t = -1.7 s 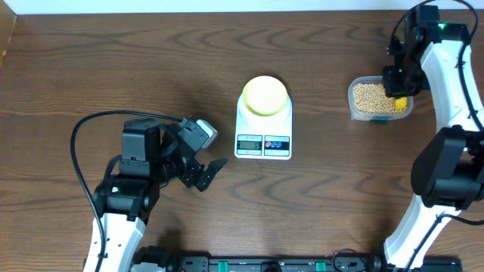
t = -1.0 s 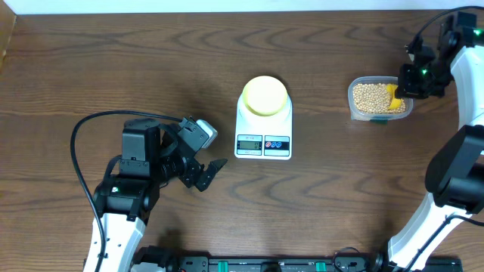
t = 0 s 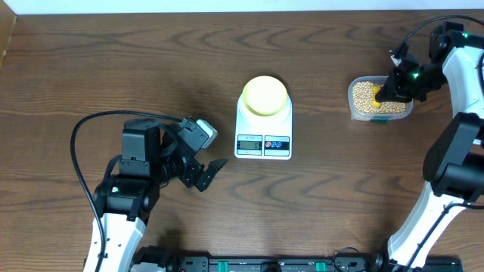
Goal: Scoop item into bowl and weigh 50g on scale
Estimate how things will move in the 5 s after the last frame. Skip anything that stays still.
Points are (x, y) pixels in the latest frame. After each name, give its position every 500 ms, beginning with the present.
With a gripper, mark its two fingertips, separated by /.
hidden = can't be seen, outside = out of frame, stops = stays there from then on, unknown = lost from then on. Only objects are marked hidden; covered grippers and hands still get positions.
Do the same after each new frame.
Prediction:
yellow measuring scoop: (377, 95) (387, 95) (397, 94) (403, 91) (393, 82) (362, 74) (317, 76) (273, 79) (270, 75) (269, 83) (270, 86)
robot's right gripper: (377, 98)/(377, 98) (387, 98)/(387, 98) (409, 98)/(409, 98) (418, 98)/(418, 98) (412, 89)/(412, 89) (368, 78)/(368, 78) (307, 77)/(307, 77) (284, 78)/(284, 78) (283, 78)/(283, 78) (279, 85)/(279, 85) (274, 88)/(274, 88)

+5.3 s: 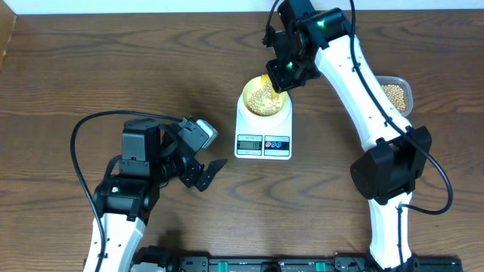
yellow measuring scoop: (269, 85) (268, 82) hidden hidden (331, 53) (402, 74) (397, 84) (386, 90) (374, 95) (369, 97) (377, 94)
robot's right gripper: (276, 87)/(276, 87) (274, 84)/(274, 84) (268, 87)/(268, 87) (269, 82)/(269, 82) (340, 58)/(340, 58) (411, 76)/(411, 76) (400, 87)/(400, 87) (389, 96)/(389, 96) (373, 97)/(373, 97) (366, 99)/(366, 99) (386, 94)/(386, 94)

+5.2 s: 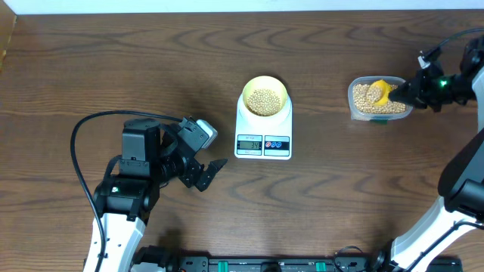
yellow measuring scoop: (381, 93) (377, 90) (342, 76) (306, 62) (273, 79) (267, 84) stops
robot's right gripper: (390, 96)/(390, 96) (387, 94)/(387, 94) (376, 77)/(376, 77) (323, 65)/(323, 65) (281, 83)/(281, 83) (282, 89)/(282, 89) (272, 90)/(272, 90) stops

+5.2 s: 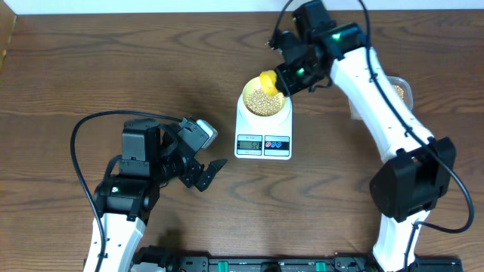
yellow measuring scoop: (270, 82) (292, 65) (282, 67) (262, 78) (264, 78) (265, 82) (265, 86) (264, 89) (260, 91) (253, 94) (260, 93)
robot's right gripper: (279, 86)/(279, 86) (298, 70)/(298, 70) (295, 68)/(295, 68) (272, 84)/(272, 84) (274, 85)/(274, 85) (274, 88)/(274, 88) (274, 93)/(274, 93) (272, 96)/(272, 96) (271, 97)/(271, 97) (264, 102)/(264, 102) (269, 96)/(269, 96)

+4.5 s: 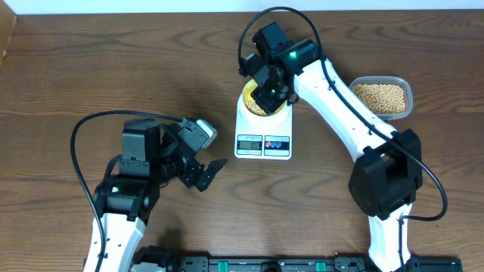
yellow measuring scoop: (253, 94) (260, 93) (264, 84) (309, 66) (369, 70) (395, 86) (397, 89) (387, 89) (380, 97) (386, 104) (390, 106)
robot's right gripper: (264, 102)/(264, 102) (269, 96)/(269, 96) (278, 85)/(278, 85) (320, 70)/(320, 70) (390, 73)/(390, 73) (405, 89)/(405, 89) (393, 87)/(393, 87) (385, 89)/(385, 89) (381, 96)/(381, 96) (398, 106)/(410, 116) (389, 116)/(416, 141)

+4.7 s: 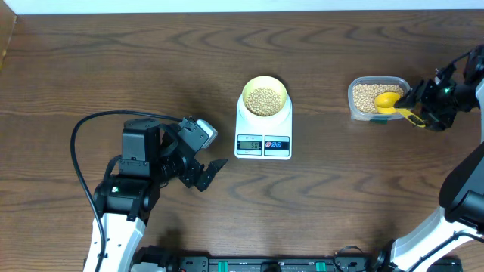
robot's right gripper: (396, 105)/(414, 121) (394, 129)/(426, 154) (417, 97)/(450, 123) (430, 83)/(466, 108) (404, 93)/(437, 118) (406, 81)/(440, 108) (422, 90)/(464, 112) (411, 87)/(465, 89) (381, 127)/(432, 123) (360, 150)/(407, 140) (356, 155)/(400, 147)

